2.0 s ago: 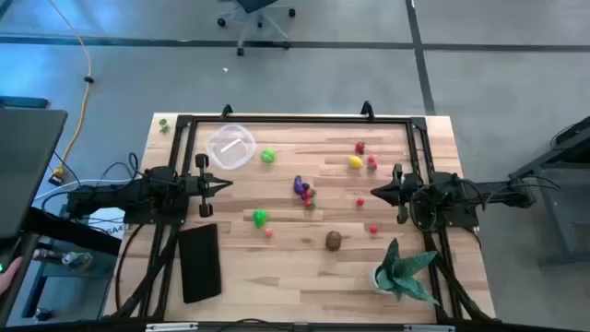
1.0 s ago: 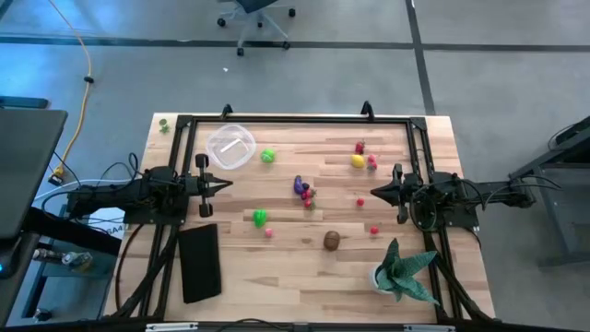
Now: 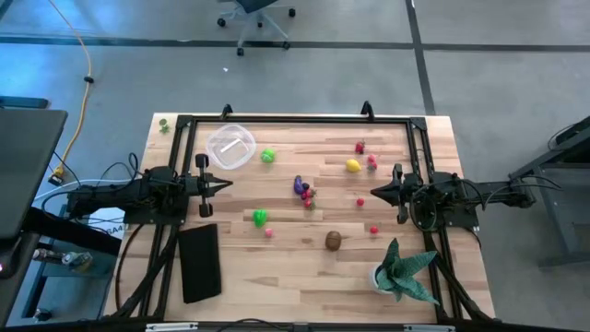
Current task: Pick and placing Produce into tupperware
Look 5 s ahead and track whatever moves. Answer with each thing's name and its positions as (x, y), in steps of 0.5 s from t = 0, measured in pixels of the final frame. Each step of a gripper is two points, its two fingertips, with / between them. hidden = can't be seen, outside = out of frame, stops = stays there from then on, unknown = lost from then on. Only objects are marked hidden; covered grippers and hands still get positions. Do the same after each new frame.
clear plastic container: (230, 147) (230, 147) (230, 147) (230, 147) (230, 147) (230, 147) (236, 155) (246, 169) (256, 183) (265, 191) (271, 196)
round green toy vegetable: (267, 156) (267, 156) (267, 156) (267, 156) (267, 156) (267, 156) (271, 157) (276, 158) (282, 160) stops
robot's left gripper: (233, 183)/(233, 183) (232, 181)/(232, 181) (225, 165)/(225, 165) (220, 139)/(220, 139) (243, 125)/(243, 125) (243, 142)/(243, 142) (250, 157)/(250, 157) (259, 180)/(259, 180) (269, 201)/(269, 201) (281, 210)/(281, 210) (282, 205)/(282, 205)
robot's right gripper: (371, 192)/(371, 192) (372, 189)/(372, 189) (374, 180)/(374, 180) (390, 154)/(390, 154) (378, 155)/(378, 155) (367, 167)/(367, 166) (362, 175)/(362, 175) (363, 181)/(363, 181) (364, 182)/(364, 182) stops

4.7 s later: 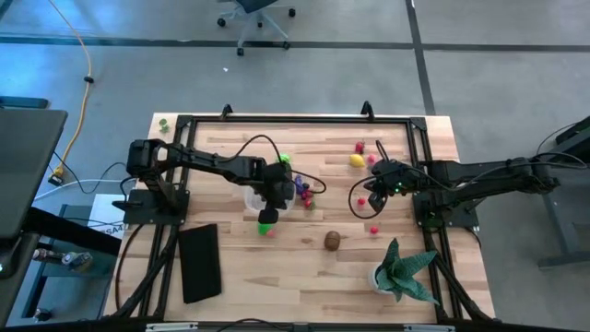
robot's left gripper: (285, 209)/(285, 209) (283, 211)/(283, 211) (291, 216)/(291, 216) (295, 209)/(295, 209) (297, 200)/(297, 200) (285, 185)/(285, 185) (256, 163)/(256, 163) stops
robot's right gripper: (364, 187)/(364, 187) (364, 187)/(364, 187) (364, 187)/(364, 187) (364, 187)/(364, 187) (364, 187)/(364, 187) (362, 185)/(362, 185) (360, 184)/(360, 184) (359, 169)/(359, 169) (363, 155)/(367, 150) (365, 156)/(369, 150) (354, 163)/(358, 157)

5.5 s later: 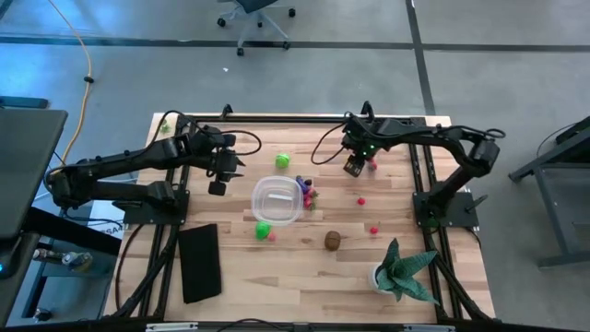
yellow lemon: (354, 164) (357, 166) (361, 169) (363, 170) (363, 170) (361, 171) (359, 171) (359, 171) (352, 162) (325, 164) (296, 178)
robot's right gripper: (351, 164)/(354, 159) (350, 169)/(356, 161) (356, 171)/(364, 164) (357, 171)/(365, 164) (355, 172)/(365, 165) (355, 172)/(366, 168) (352, 174)/(363, 169) (352, 173)/(362, 169) (345, 168)/(354, 164) (315, 164)/(318, 156) (287, 191)/(287, 180)

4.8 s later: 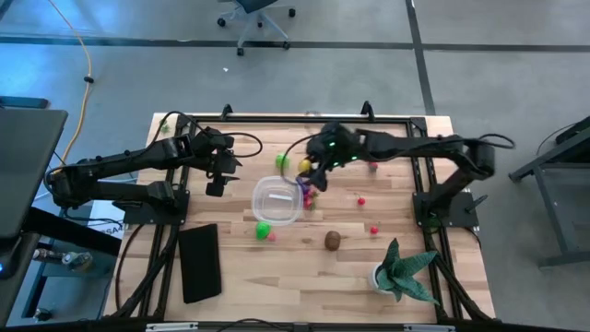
yellow lemon: (305, 167) (283, 196) (288, 197) (289, 197) (291, 195) (295, 192) stops
robot's right gripper: (298, 177)/(300, 166) (283, 206)/(282, 195) (292, 209)/(292, 198) (293, 208)/(292, 197) (293, 209)/(292, 196) (296, 199)/(297, 185) (311, 175)/(319, 161) (340, 137)/(354, 137) (347, 139)/(361, 141) (349, 148)/(362, 151) (351, 145)/(363, 149)

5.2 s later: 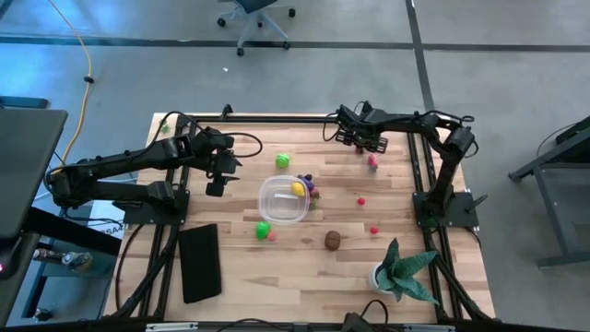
red strawberry: (360, 148) (360, 148) (360, 148) (359, 147) (351, 148) (318, 156) (298, 179) (291, 193) (290, 199) hidden hidden
robot's right gripper: (351, 145)/(364, 148) (352, 147)/(364, 150) (352, 146)/(363, 149) (352, 145)/(360, 147) (346, 144)/(353, 144) (314, 154)/(318, 150) (294, 184)/(296, 177) (290, 202)/(291, 195) stops

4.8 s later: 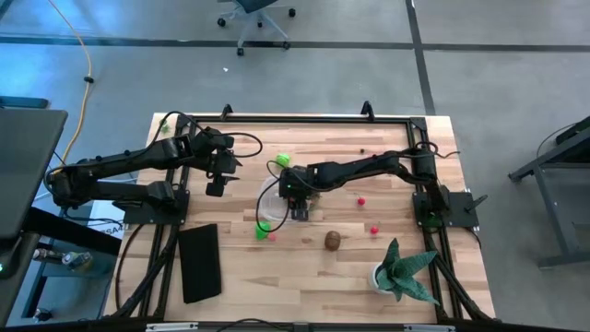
pink-red toy fruit: (372, 162) hidden (372, 162) (372, 162) (372, 162) (372, 162) (372, 162) (372, 162) (360, 164) (338, 168) (317, 171)
robot's right gripper: (289, 206)/(289, 195) (292, 193)/(294, 181) (344, 155)/(354, 150) (362, 158)/(373, 156) (365, 158)/(376, 158) (363, 159)/(374, 158) (365, 159)/(375, 158) (367, 159)/(373, 158) (366, 160)/(371, 159) (347, 153)/(351, 152) (309, 168)/(311, 164)

